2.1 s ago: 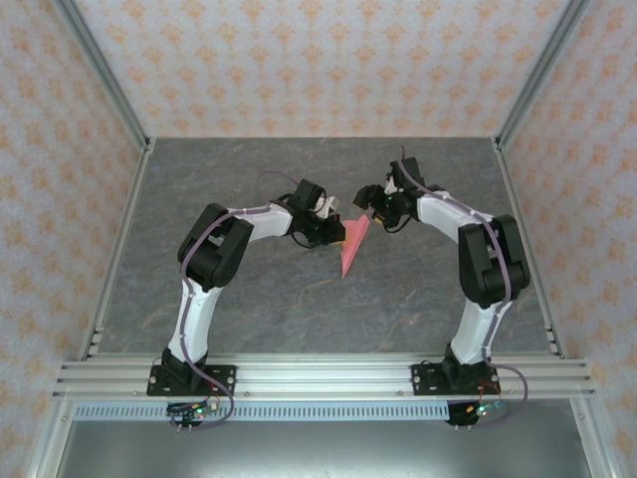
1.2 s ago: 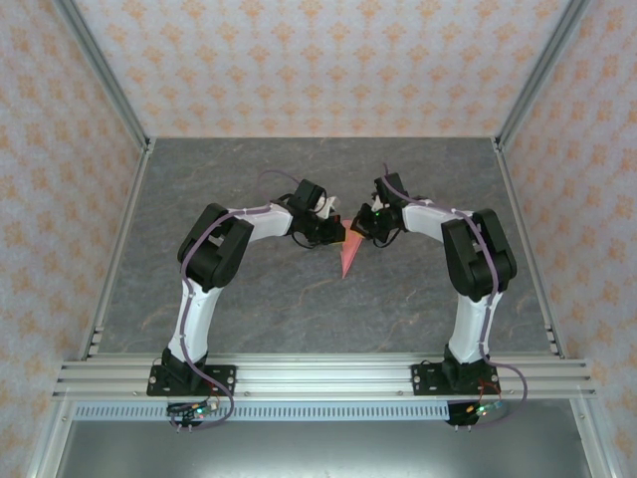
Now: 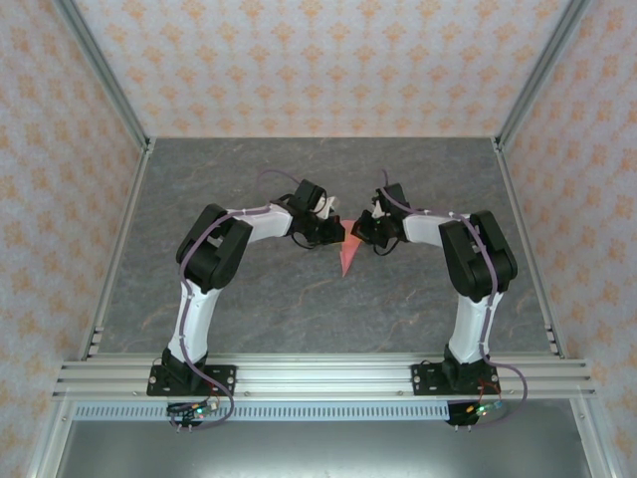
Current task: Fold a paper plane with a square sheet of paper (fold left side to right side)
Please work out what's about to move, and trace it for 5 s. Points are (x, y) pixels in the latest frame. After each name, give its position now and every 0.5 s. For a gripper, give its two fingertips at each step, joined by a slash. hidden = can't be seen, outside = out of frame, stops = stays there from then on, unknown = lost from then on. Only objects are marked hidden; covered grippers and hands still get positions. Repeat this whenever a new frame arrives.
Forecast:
robot's left gripper: (343, 240)/(344, 240) (334, 237)/(341, 236) (358, 255)/(363, 254) (353, 260)/(358, 259) (349, 267)/(354, 266) (348, 269)/(349, 269) stops
robot's right gripper: (354, 235)/(354, 235) (353, 235)/(354, 235) (353, 235)/(354, 235) (353, 235)/(354, 235) (353, 234)/(354, 235) (358, 232)/(359, 232) (353, 247)/(354, 247) (347, 245)/(347, 245) (347, 244)/(348, 244) (359, 236)/(359, 237) (369, 225)/(369, 226)

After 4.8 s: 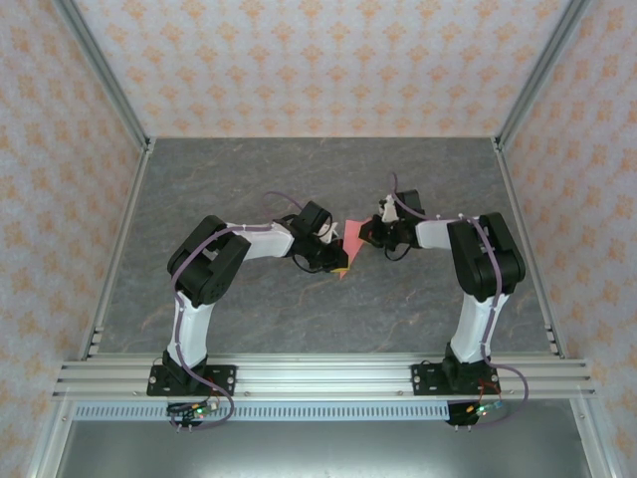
robot's right gripper: (360, 235)/(360, 236) (378, 218)/(378, 218) (369, 220)/(369, 220) (355, 235)/(355, 235) stops

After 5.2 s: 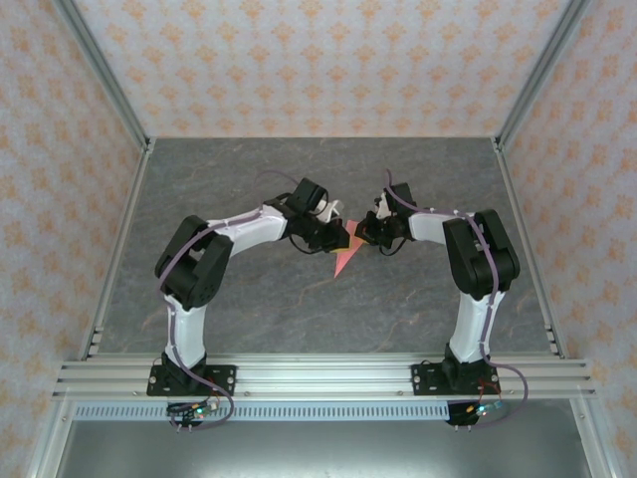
pink paper plane: (351, 243) (351, 243) (351, 243) (351, 243) (351, 243) (351, 243) (350, 245) (345, 249) (341, 253) stops
robot's left gripper: (349, 249)/(350, 248) (345, 263)/(346, 262) (344, 263)/(346, 263) (344, 263)/(346, 263) (344, 263)/(345, 263) (344, 263)/(345, 263) (344, 263)/(344, 263) (342, 264)/(344, 264) (332, 275)/(337, 274) (330, 277)/(335, 276) (329, 257)/(339, 255)
robot's right gripper: (356, 236)/(356, 236) (357, 236)/(357, 236) (349, 239)/(350, 239) (351, 247)/(351, 248) (349, 249)/(350, 249) (350, 249)/(351, 249) (370, 232)/(371, 232) (374, 230)/(374, 230) (374, 230)/(374, 230) (377, 227)/(377, 228) (373, 220)/(379, 224)

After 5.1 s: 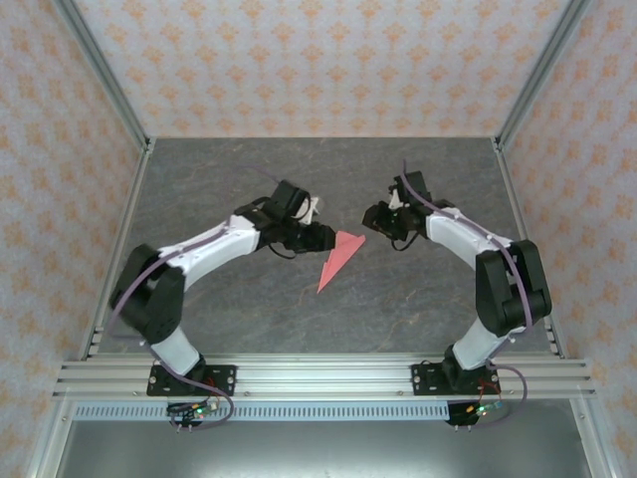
pink paper plane: (339, 255) (339, 255) (337, 257) (330, 256) (335, 257) (341, 259) (341, 259) (343, 260) (349, 250) (355, 246) (359, 245)
robot's left gripper: (323, 247)/(334, 246) (279, 234)/(298, 232) (272, 234)/(291, 232) (253, 225)/(277, 222) (250, 225)/(275, 221) (239, 227)/(268, 222) (217, 233)/(249, 224) stops
robot's right gripper: (365, 223)/(376, 228) (328, 246)/(350, 252) (349, 260)/(349, 260) (325, 241)/(326, 241) (357, 250)/(373, 250) (321, 269)/(343, 260) (329, 279)/(349, 267) (337, 274)/(349, 266) (347, 263)/(348, 263) (362, 247)/(364, 247) (358, 252)/(364, 251)

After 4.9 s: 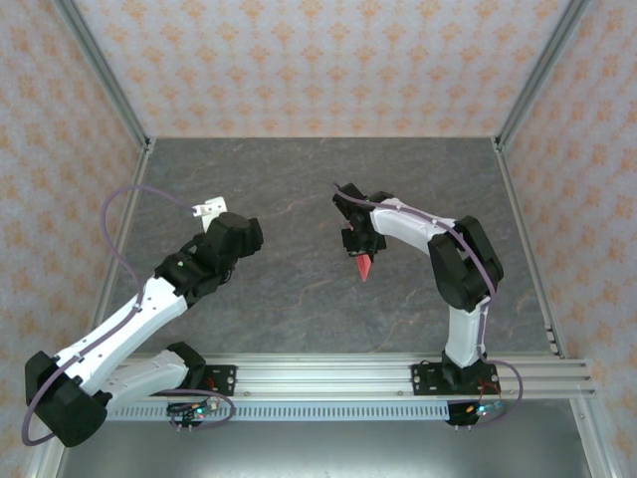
pink paper plane: (359, 245) (358, 247) (362, 216) (361, 205) stops
robot's left gripper: (217, 233)/(250, 224) (218, 233)/(250, 224) (222, 235)/(260, 227) (240, 232)/(277, 229) (242, 233)/(278, 230) (243, 230)/(280, 227) (225, 221)/(262, 213) (173, 223)/(210, 212) (178, 231)/(213, 225) (186, 230)/(221, 224) unknown
robot's right gripper: (358, 252)/(364, 251) (359, 256)/(365, 255) (365, 226)/(365, 226) (361, 216)/(362, 216) (359, 217)/(364, 217) (358, 219)/(367, 219) (370, 202)/(396, 199) (443, 219)/(478, 232) (440, 223)/(472, 235) (431, 220)/(464, 228) unknown

